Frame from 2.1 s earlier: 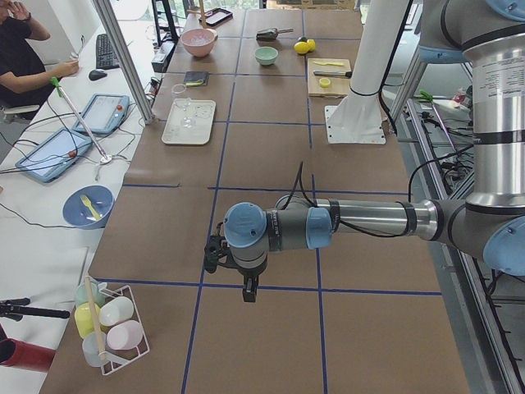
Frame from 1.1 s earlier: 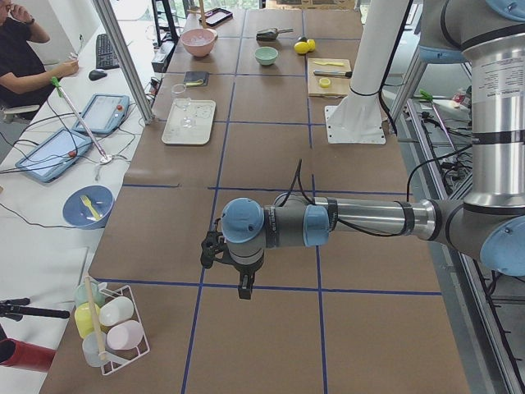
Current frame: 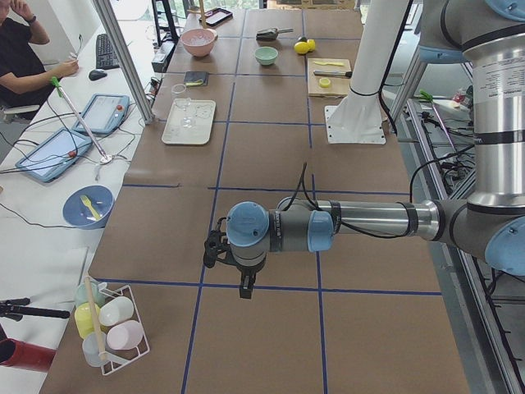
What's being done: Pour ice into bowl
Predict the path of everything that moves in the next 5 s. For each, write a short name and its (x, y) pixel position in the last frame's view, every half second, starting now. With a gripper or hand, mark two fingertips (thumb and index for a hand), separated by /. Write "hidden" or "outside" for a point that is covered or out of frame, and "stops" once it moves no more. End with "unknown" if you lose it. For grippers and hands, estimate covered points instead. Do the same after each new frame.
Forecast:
green bowl: (266, 56) (266, 56) (266, 56) (266, 56) (266, 56) (266, 56) (265, 57) (263, 61) (261, 66) (258, 74) (259, 102)
hand on the left: (74, 61)/(79, 66) (74, 61)/(79, 66) (74, 61)/(79, 66) (74, 61)/(79, 66) (74, 61)/(79, 66) (74, 61)/(79, 66) (74, 61)/(79, 66) (73, 60)/(78, 65) (72, 60)/(77, 64) (69, 57)/(74, 61) (47, 39)/(50, 40)
hand on the right: (11, 6)/(11, 1) (11, 8)/(10, 3) (11, 10)/(9, 5) (10, 10)/(9, 4) (10, 9)/(9, 4) (10, 8)/(9, 3) (24, 20)/(26, 17) (35, 28)/(38, 26) (39, 29)/(43, 28) (42, 30)/(46, 28) (37, 25)/(38, 23)
robot's left gripper: (248, 289)/(254, 259) (245, 270)/(254, 240) (239, 255)/(250, 227) (247, 256)/(258, 229) (251, 261)/(262, 233) stops
robot's right gripper: (267, 13)/(266, 7) (268, 13)/(267, 9) (269, 15)/(267, 12) (272, 31)/(270, 27) (272, 48)/(271, 42) (269, 59)/(269, 53) (265, 62)/(265, 59) (265, 60)/(265, 59) (262, 58)/(262, 58) (262, 79)/(262, 79) (269, 108)/(270, 108)

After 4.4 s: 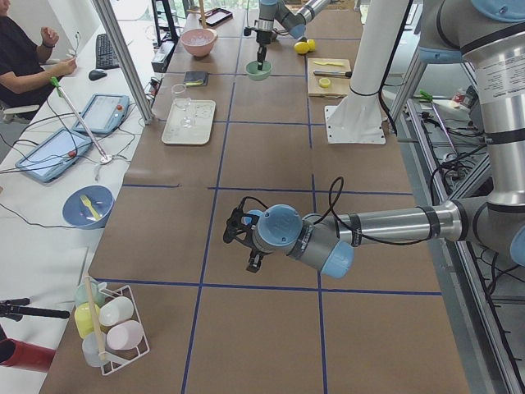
green bowl: (258, 71) (259, 99) (260, 126) (261, 130) stops
hand on the left: (71, 59)/(76, 63) (49, 41)/(52, 42) (28, 23)/(30, 22) (27, 17)/(29, 16) (25, 12)/(29, 11) outside outside outside outside outside outside
hand on the right: (43, 30)/(47, 29) (37, 26)/(39, 23) (32, 21)/(32, 18) (31, 16)/(30, 13) (30, 12)/(29, 8) outside outside outside outside outside outside
robot's left gripper: (252, 261)/(262, 233) (252, 261)/(262, 233) (253, 262)/(264, 234) (254, 262)/(264, 234) (254, 262)/(265, 234) (253, 258)/(260, 230) (256, 240)/(260, 214) (265, 227)/(268, 202) (268, 223)/(267, 200) (275, 222)/(273, 200) (270, 231)/(268, 210)
robot's right gripper: (262, 76)/(262, 76) (269, 106)/(270, 105) (266, 127)/(266, 126) (266, 132)/(266, 131) (264, 133)/(269, 128) (263, 114)/(270, 109) (259, 79)/(266, 76) (260, 71)/(266, 68) stops

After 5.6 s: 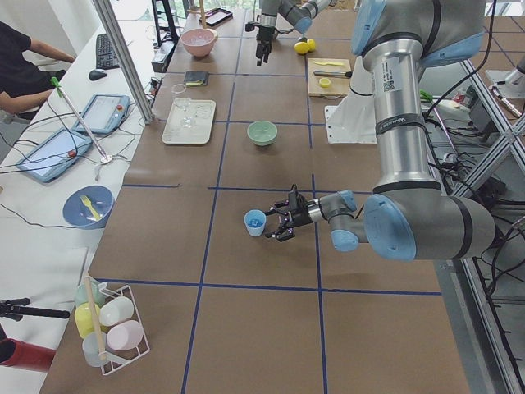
light blue cup: (255, 222) (255, 222) (254, 222) (253, 220) (251, 219) (249, 205) (247, 181) (246, 160) (247, 147) (248, 134) (249, 132)
robot's left gripper: (265, 236)/(265, 215) (262, 237)/(262, 218) (256, 237)/(255, 217) (250, 233)/(249, 214) (246, 231)/(245, 215) (242, 219)/(243, 205) (239, 194)/(242, 181) (238, 157)/(243, 146) (238, 133)/(245, 128) (241, 129)/(249, 131) (243, 128)/(252, 135)

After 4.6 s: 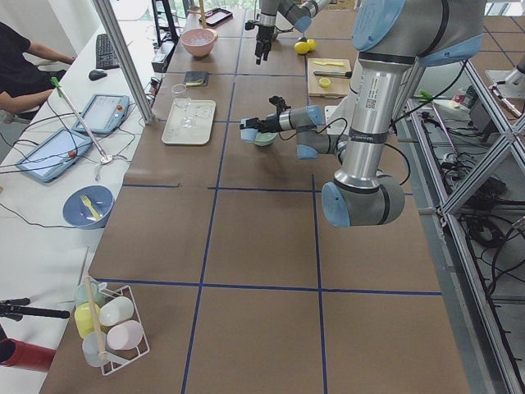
light blue cup: (249, 131) (250, 132) (250, 132) (249, 128) (251, 126) (252, 123) (254, 125) (256, 146) (257, 167) (255, 190) (254, 208)
robot's left gripper: (241, 128)/(249, 132) (244, 128)/(252, 135) (243, 128)/(251, 138) (242, 121)/(249, 134) (244, 119)/(250, 133) (246, 119)/(252, 132) (246, 119)/(253, 131) (247, 135)/(255, 140) (248, 172)/(254, 166) (248, 199)/(250, 188) (247, 222)/(247, 207)

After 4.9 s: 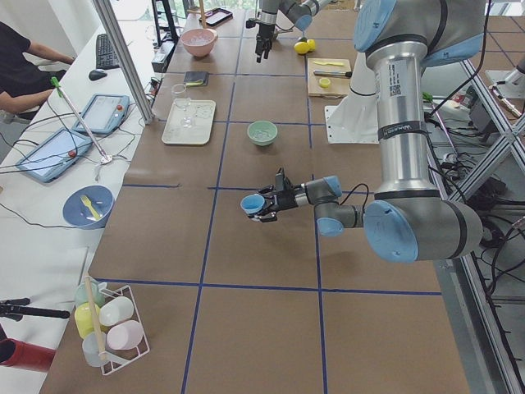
light blue cup: (253, 207) (256, 211) (258, 215) (259, 218) (260, 219) (262, 220) stops
robot's left gripper: (248, 216)/(248, 202) (248, 228)/(248, 213) (252, 228)/(252, 213) (254, 228)/(254, 213) (255, 228)/(255, 213) (258, 232)/(258, 212) (265, 237)/(265, 218) (273, 236)/(275, 218) (282, 231)/(287, 212) (287, 232)/(296, 214) (274, 240)/(284, 222)

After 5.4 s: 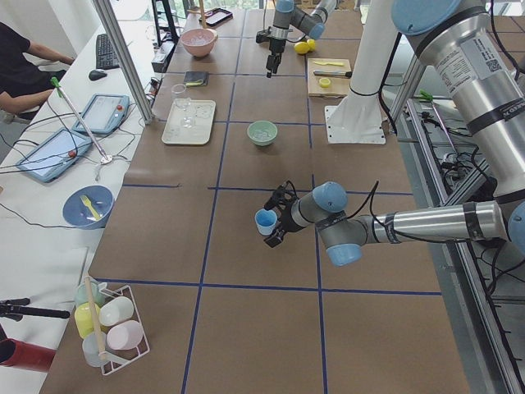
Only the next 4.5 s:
green bowl: (262, 133) (262, 133) (262, 133) (262, 133) (262, 133) (262, 133) (262, 134) (262, 134) (263, 112) (265, 90)
robot's left gripper: (266, 241)/(279, 222) (247, 241)/(260, 221) (238, 244)/(251, 225) (237, 245)/(250, 225) (238, 244)/(251, 224) (238, 244)/(251, 225) (238, 245)/(252, 225) (238, 245)/(251, 225) (236, 244)/(250, 224) (222, 238)/(233, 217)
robot's right gripper: (270, 81)/(275, 77) (273, 99)/(280, 94) (270, 115)/(277, 109) (263, 125)/(270, 119) (264, 129)/(268, 122) (264, 131)/(267, 125) (264, 133)/(266, 128) (265, 133)/(265, 131) (264, 121)/(264, 120) (267, 91)/(267, 91)

